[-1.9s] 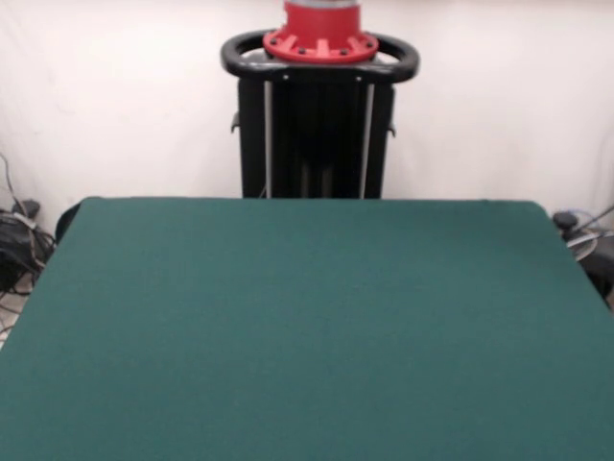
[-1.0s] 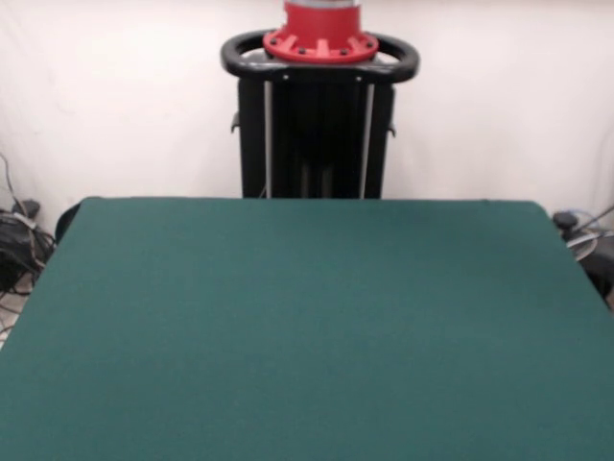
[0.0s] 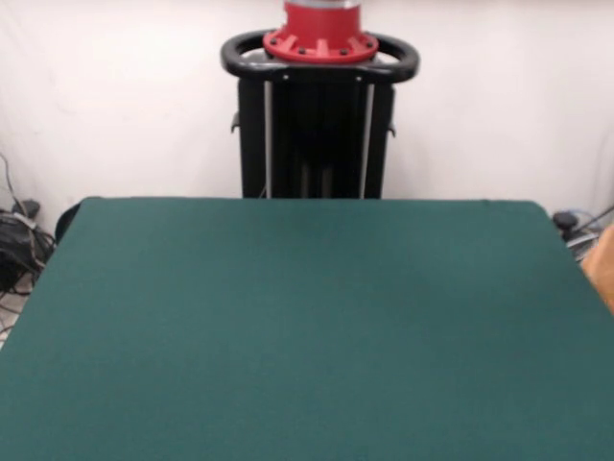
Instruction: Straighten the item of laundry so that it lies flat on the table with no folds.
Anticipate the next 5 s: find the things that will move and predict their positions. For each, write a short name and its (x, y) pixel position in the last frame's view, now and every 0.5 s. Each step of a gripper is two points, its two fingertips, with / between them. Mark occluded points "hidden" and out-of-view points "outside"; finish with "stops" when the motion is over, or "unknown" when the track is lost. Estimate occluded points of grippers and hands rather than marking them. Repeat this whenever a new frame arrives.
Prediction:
orange towel: (604, 271) (606, 269) (602, 248) (587, 229) (561, 237) (533, 245) (497, 261) (463, 274) (435, 280) (409, 285) (374, 289)
gripper: outside outside outside (590, 143)/(590, 143) (514, 163)/(514, 163) (438, 183)/(438, 183) (381, 209)/(381, 209) (315, 241)/(315, 241) (272, 259)/(272, 259) (251, 257)/(251, 257) (217, 238)/(217, 238)

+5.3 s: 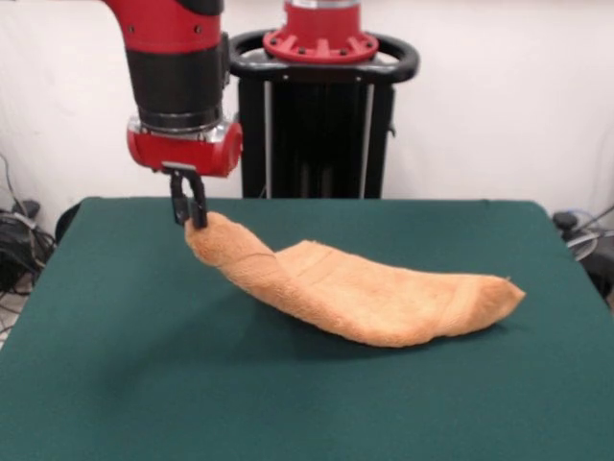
orange towel: (351, 293) (326, 310) stops
gripper: (196, 224)/(194, 223) (204, 219)/(169, 215) (222, 207)/(187, 202) (340, 189)/(304, 189) (426, 196)/(393, 199) (388, 200)/(356, 201) (359, 187)/(328, 186) (364, 213)/(335, 213) (359, 225)/(331, 225) (346, 225)/(318, 225) (342, 235)/(314, 235)

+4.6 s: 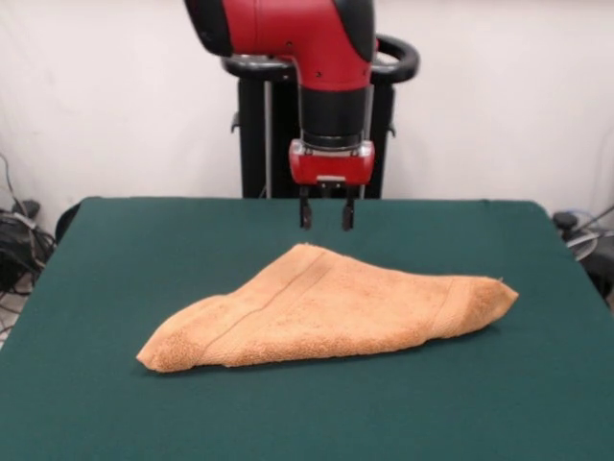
gripper: (345, 226)/(317, 225) (341, 237)/(314, 237) (343, 247)/(316, 248) (334, 250)/(308, 250) (327, 251)/(301, 252) (327, 254)/(301, 254) (327, 254)/(300, 255) (326, 254)/(301, 255) (325, 254)/(305, 255) stops

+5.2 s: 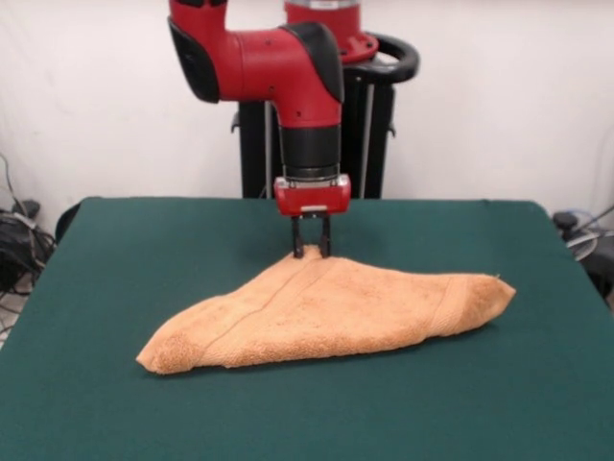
orange towel: (324, 310) (322, 307) (324, 303) (328, 302) (336, 299) (356, 299) (366, 302) (369, 309) (372, 323) (372, 349) (378, 390)
gripper: (323, 254)/(309, 255) (315, 244)/(315, 244) (320, 223)/(320, 223) (347, 221)/(347, 221) (381, 223)/(381, 223) (413, 219)/(413, 219) (433, 227)/(433, 227) (446, 254)/(446, 254) (452, 293)/(452, 293) (434, 356)/(434, 356) (462, 429)/(462, 429)

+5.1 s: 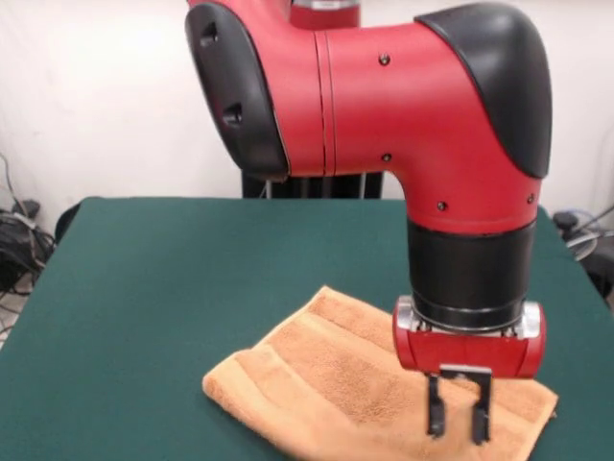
gripper: (477, 441)/(454, 439) (498, 450)/(447, 445) (509, 447)/(457, 443) (520, 385)/(470, 383) (533, 337)/(487, 338) (544, 316)/(507, 316) (512, 304)/(478, 302) (468, 295)/(434, 291) (431, 304)/(396, 297) (426, 331)/(393, 326) (421, 344)/(390, 339)

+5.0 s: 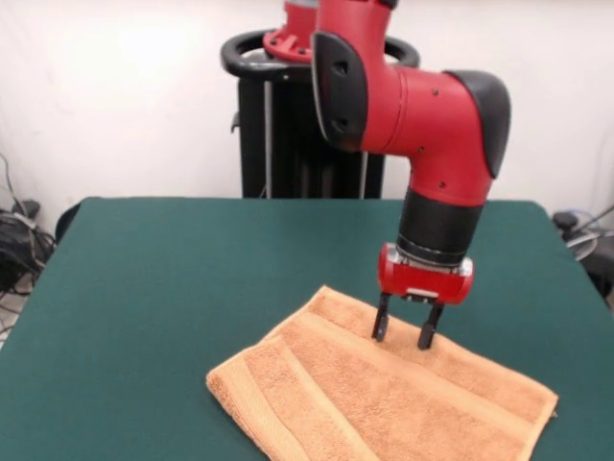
gripper: (421, 345)/(389, 340) (420, 351)/(389, 346) (419, 357)/(387, 352) (419, 358)/(386, 353) (409, 361)/(409, 361) stops

